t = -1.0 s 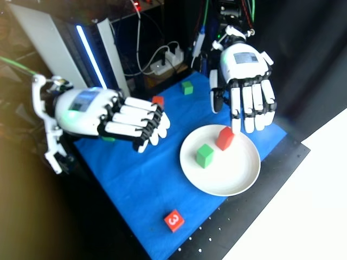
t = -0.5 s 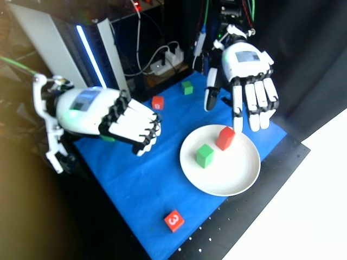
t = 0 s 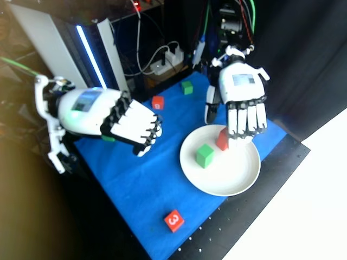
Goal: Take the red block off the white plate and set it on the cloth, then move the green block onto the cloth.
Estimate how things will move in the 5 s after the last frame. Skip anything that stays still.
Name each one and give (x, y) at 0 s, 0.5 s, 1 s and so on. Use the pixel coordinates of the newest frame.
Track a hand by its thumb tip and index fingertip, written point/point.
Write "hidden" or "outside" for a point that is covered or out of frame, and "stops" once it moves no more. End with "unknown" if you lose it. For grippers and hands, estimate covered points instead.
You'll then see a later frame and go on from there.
red rectangular block: (225, 139) (225, 139) (224, 135) (227, 126) (224, 116) (211, 104) (199, 92) (192, 94) (197, 101) stops
left robot hand: (140, 116)/(159, 126) (140, 116)/(158, 126) (140, 116)/(156, 126) (140, 116)/(156, 126) (140, 116)/(156, 125) (140, 115)/(156, 124) (141, 115)/(157, 123) (141, 115)/(157, 123) (141, 115)/(156, 123) (148, 116)/(170, 129) (177, 118)/(200, 129)
right robot hand: (208, 122)/(232, 148) (213, 127)/(229, 148) (219, 128)/(228, 142) (222, 121)/(229, 132) (218, 111)/(224, 120) (206, 98)/(210, 106) (194, 86)/(196, 92) (185, 84)/(191, 93) (179, 85)/(193, 99) (188, 84)/(210, 97) (198, 84)/(224, 93)

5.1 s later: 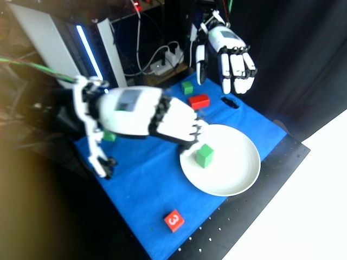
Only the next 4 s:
green block: (205, 156) (205, 156) (205, 156) hidden hidden hidden (169, 134) (143, 129) (135, 129)
left robot hand: (184, 118)/(207, 129) (205, 136)/(221, 142) (207, 144)/(222, 152) (204, 146)/(212, 155) (204, 142)/(213, 152) (193, 129)/(205, 140) (163, 120)/(178, 131) (138, 116)/(149, 127) (130, 118)/(141, 129)
right robot hand: (200, 83)/(226, 93) (200, 83)/(226, 92) (200, 83)/(224, 92) (199, 82)/(224, 92) (200, 82)/(225, 91) (198, 82)/(223, 92) (203, 80)/(228, 88) (204, 79)/(229, 86) (203, 77)/(230, 84)

